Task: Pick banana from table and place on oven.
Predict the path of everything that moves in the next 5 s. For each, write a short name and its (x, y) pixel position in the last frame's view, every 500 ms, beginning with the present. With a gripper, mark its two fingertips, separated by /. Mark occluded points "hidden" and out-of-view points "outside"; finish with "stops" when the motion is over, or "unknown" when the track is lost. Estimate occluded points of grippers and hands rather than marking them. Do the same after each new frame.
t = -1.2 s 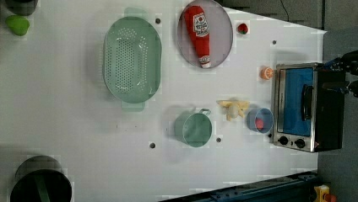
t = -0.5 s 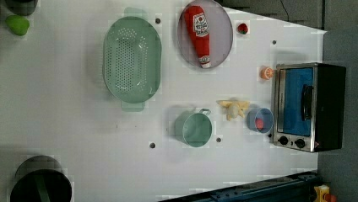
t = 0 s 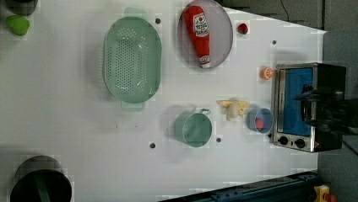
peeled toy banana: (234, 108) (234, 108) (234, 108) (235, 112) (234, 106) (257, 101) (300, 97) (346, 93) (346, 112) (339, 115) (335, 107)
black robot gripper: (294, 99)/(306, 122) (256, 100)/(269, 120) (241, 97)/(252, 116) (229, 108)/(239, 119) (231, 105)/(238, 113) (252, 101)/(260, 109) (296, 97)/(306, 104) (344, 92)/(355, 98) (343, 111)/(354, 119) (338, 113)/(347, 121) (334, 105)/(343, 122)

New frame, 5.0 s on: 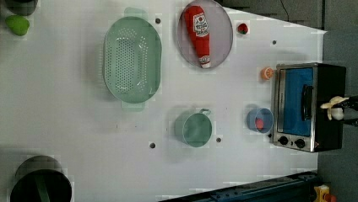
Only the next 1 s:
black robot gripper: (333, 105)/(343, 122) (339, 101)/(347, 120) (342, 90)/(356, 109)

